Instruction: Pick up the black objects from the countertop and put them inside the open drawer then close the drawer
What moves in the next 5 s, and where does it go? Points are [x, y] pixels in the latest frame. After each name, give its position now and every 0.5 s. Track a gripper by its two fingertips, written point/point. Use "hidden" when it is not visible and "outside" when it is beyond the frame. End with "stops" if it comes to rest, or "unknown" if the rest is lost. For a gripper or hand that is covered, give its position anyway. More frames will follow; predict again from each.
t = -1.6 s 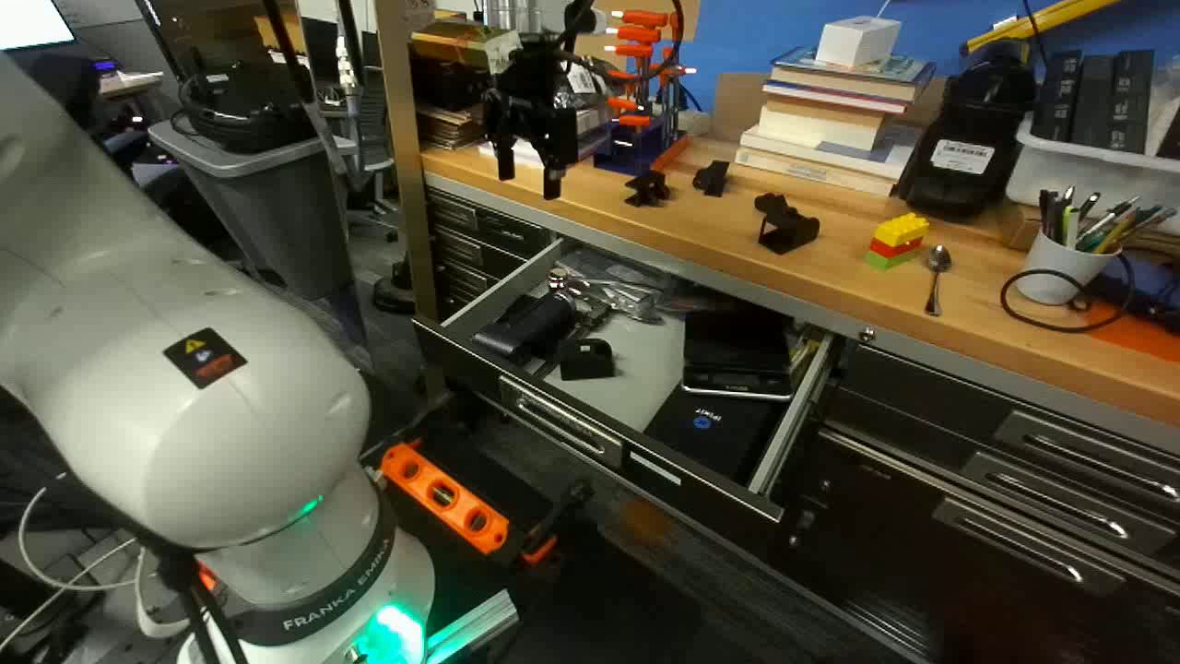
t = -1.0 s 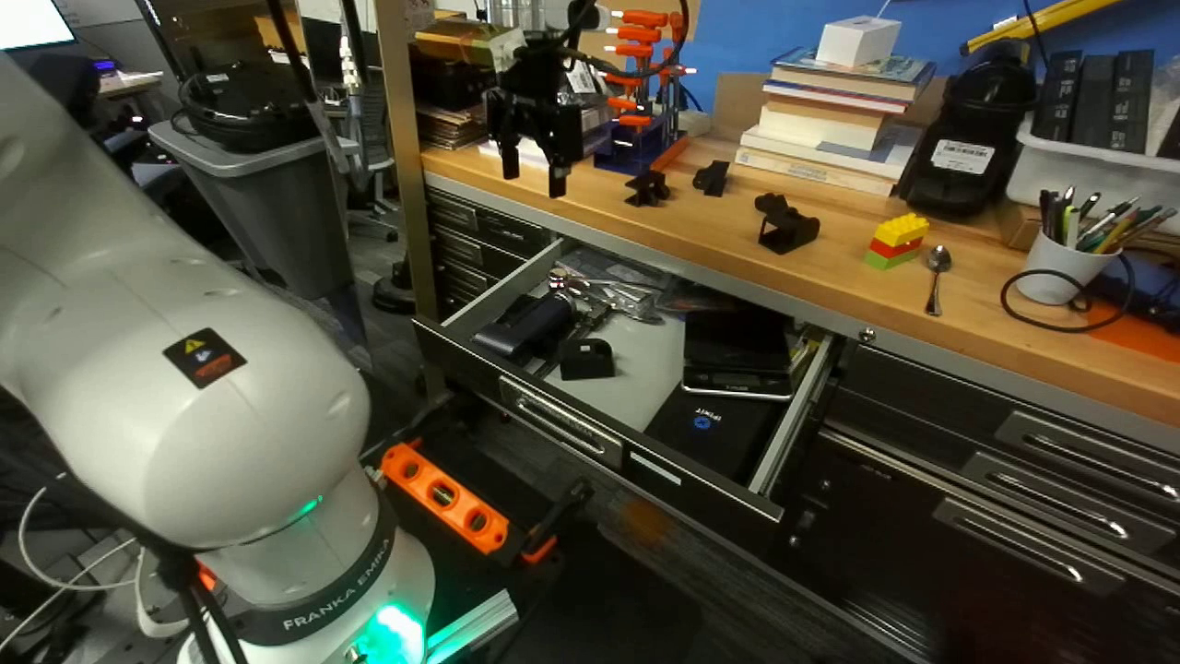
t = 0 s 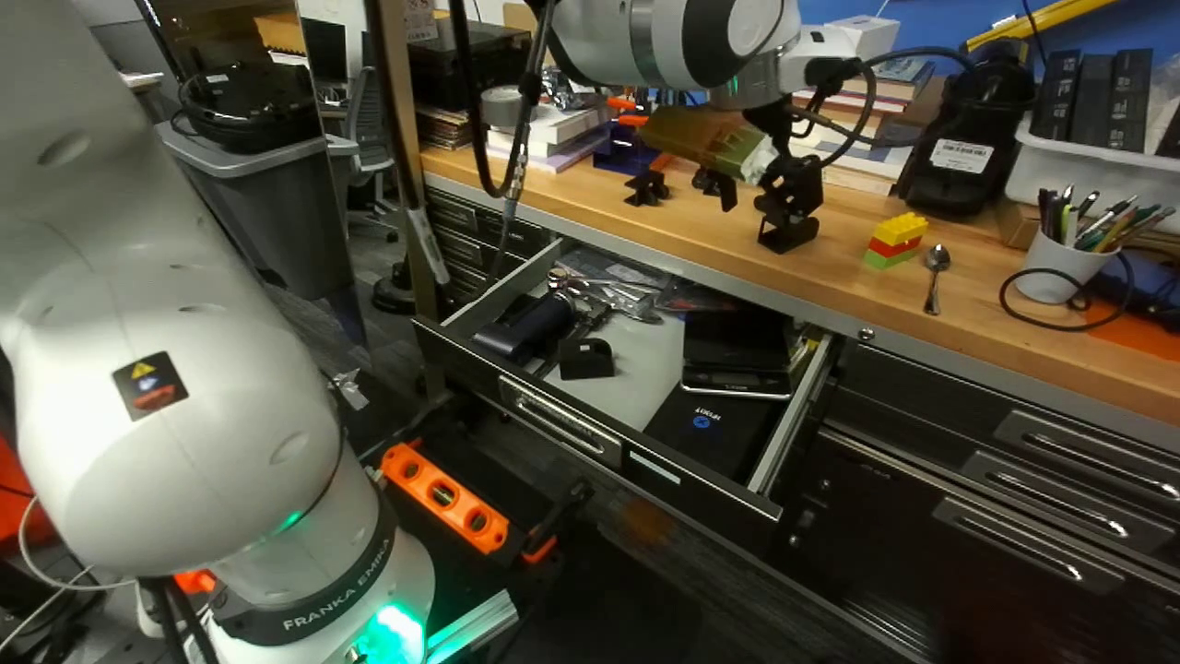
large black power adapter: [789, 232] [789, 232] [789, 232] [800, 232] [803, 232] [802, 232] [792, 234] [736, 235] [663, 253] [611, 294] [590, 317]
gripper: [789, 232]/[731, 210] [792, 205]/[740, 179] [817, 229]/[764, 203] [837, 240]/[784, 215] [829, 239]/[777, 213] [821, 254]/[773, 229] [809, 251]/[782, 236] [763, 256]/[737, 242] [665, 260]/[641, 246] [613, 302]/[593, 286] [602, 330]/[584, 312]

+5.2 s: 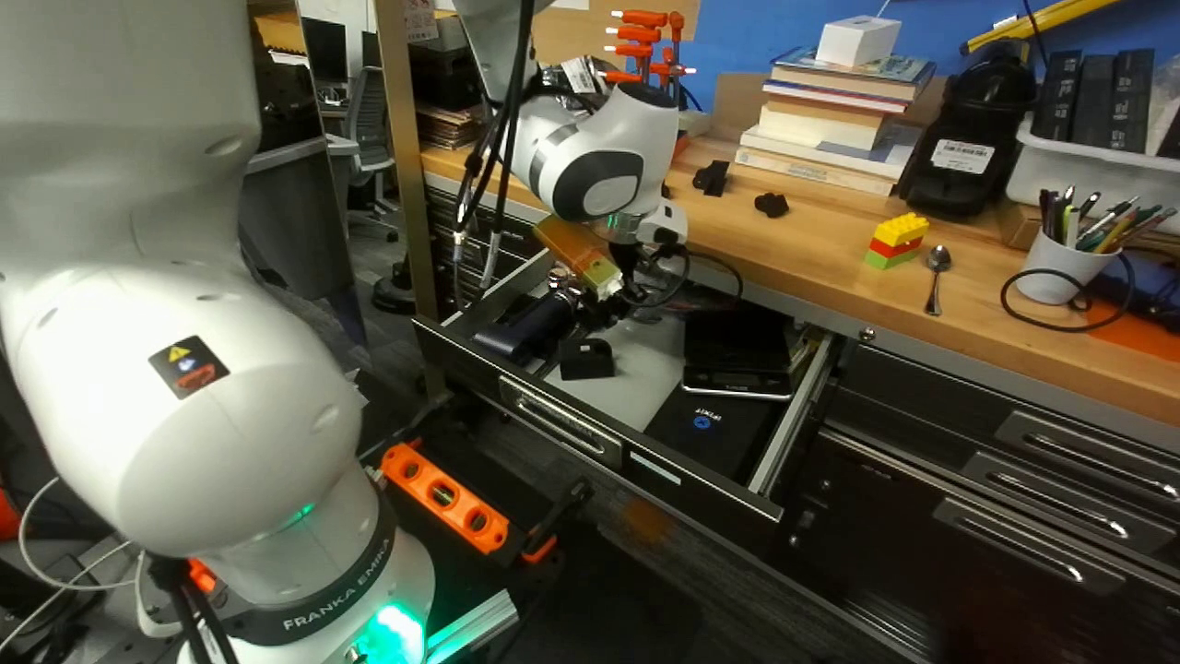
black pronged plastic piece: hidden hidden hidden [645, 188] [645, 188] [645, 188] [645, 188] [645, 188] [642, 191] [645, 195] [625, 219]
gripper: [608, 324]/[590, 307] [615, 328]/[590, 305] [635, 328]/[600, 296] [689, 251]/[644, 227] [700, 190]/[652, 172] [673, 181]/[628, 161] [656, 192]/[613, 172] [653, 203]/[612, 183] [646, 206]/[628, 197] [655, 213]/[637, 203] [635, 221]/[619, 211]

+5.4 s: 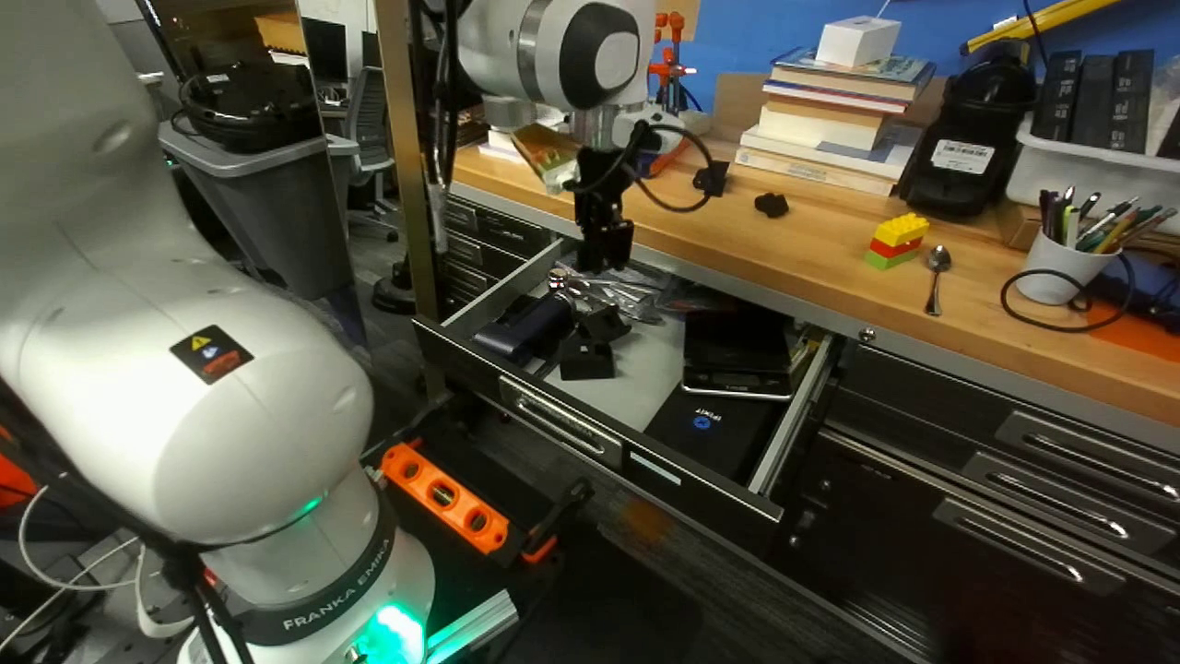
black pronged plastic piece: [597, 255] [599, 303] [600, 351] [602, 373] stops
gripper: [604, 275]/[593, 262] [603, 364]/[597, 346] [620, 381]/[616, 360] [604, 389]/[601, 359] [623, 391]/[611, 343] [709, 317]/[675, 281] [752, 222]/[703, 198] [755, 210]/[703, 190] [756, 199]/[706, 182] [754, 182]/[704, 169] [756, 182]/[709, 171]

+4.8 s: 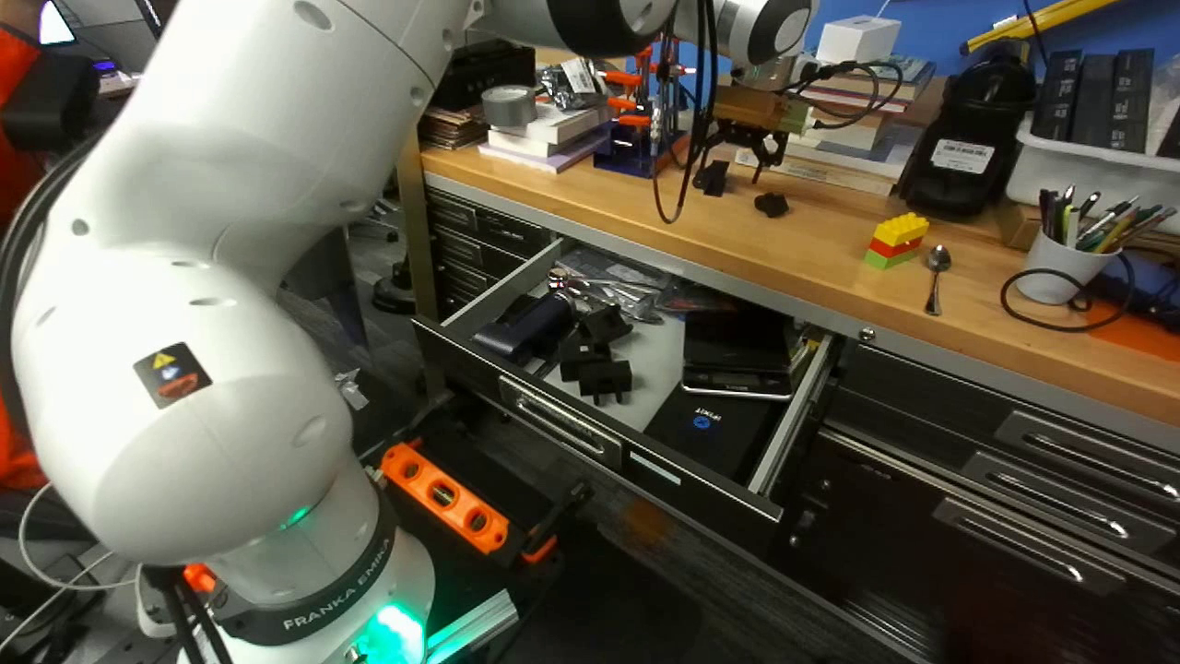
black plastic bracket: [712, 179] [712, 179] [712, 179] [712, 179] [717, 179] [729, 179] [734, 184] [735, 172] [709, 174] [677, 199] [636, 240]
gripper: [754, 182]/[705, 170] [758, 178]/[711, 168] [755, 180]/[708, 169] [751, 187]/[704, 174] [754, 188]/[708, 175] [742, 188]/[718, 181] [735, 195]/[728, 193] [739, 187]/[732, 185] [710, 184]/[704, 181] [676, 214]/[671, 211] [635, 255]/[630, 251]

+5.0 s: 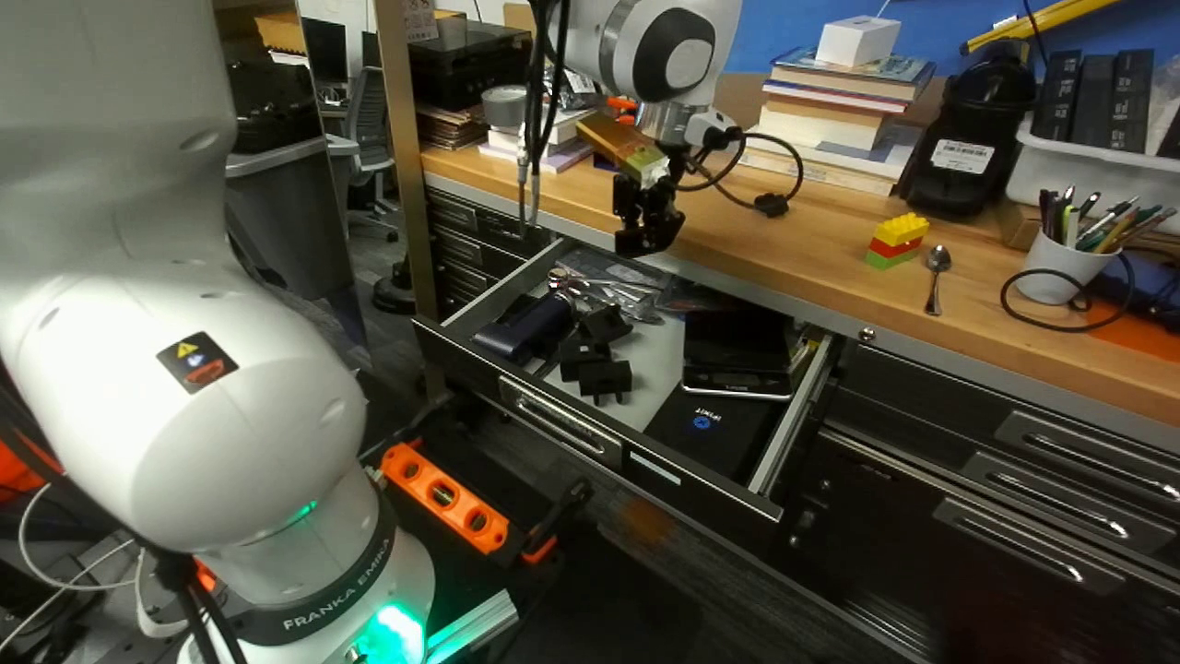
black plastic bracket: [636, 240] [589, 338] [604, 361] [620, 371] [619, 388] [619, 396] stops
gripper: [635, 255]/[630, 251] [582, 341]/[577, 335] [610, 362]/[604, 356] [624, 371]/[618, 365] [613, 396]/[609, 390] [626, 413]/[607, 383] [670, 389]/[634, 345] [731, 301]/[683, 268] [780, 236]/[729, 209] [802, 234]/[754, 207] [797, 228]/[753, 199]

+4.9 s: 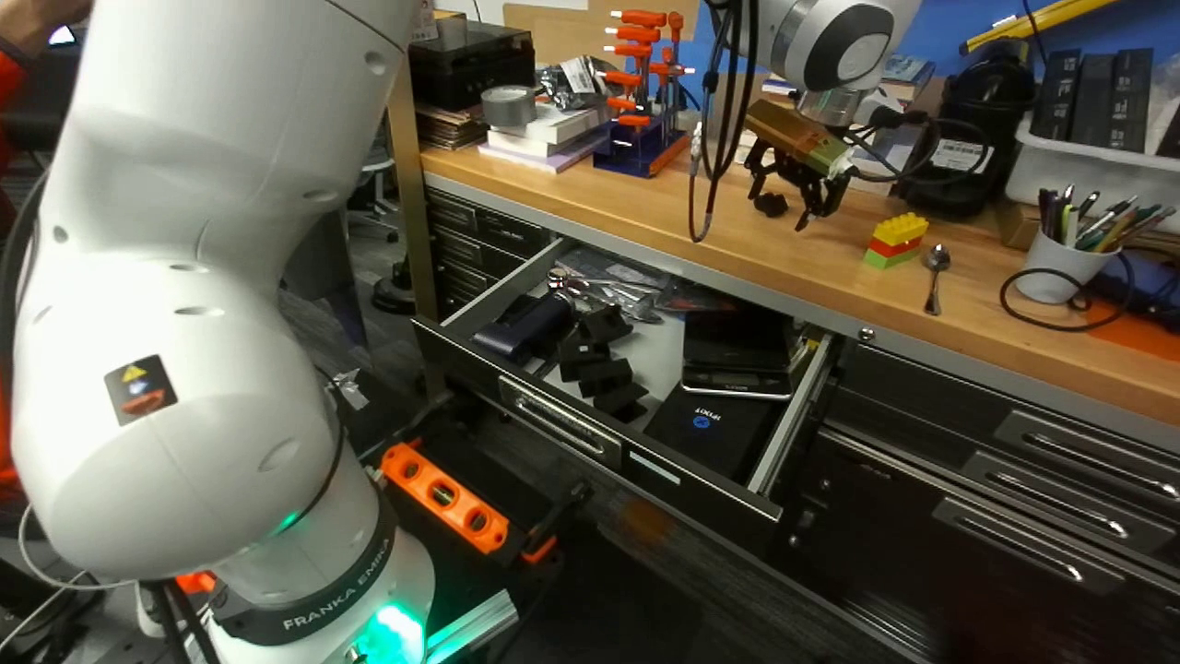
small black plastic clip: [771, 205] [771, 205] [771, 205] [771, 205] [771, 205] [772, 206] [774, 207] [749, 189] [713, 181] [672, 208] [631, 278]
gripper: [799, 229]/[755, 201] [795, 220]/[753, 193] [795, 225]/[752, 199] [795, 224]/[752, 201] [796, 225]/[751, 204] [787, 221]/[758, 208] [785, 220]/[760, 209] [767, 206]/[741, 196] [725, 190]/[703, 180] [678, 220]/[662, 207] [634, 285]/[624, 267]

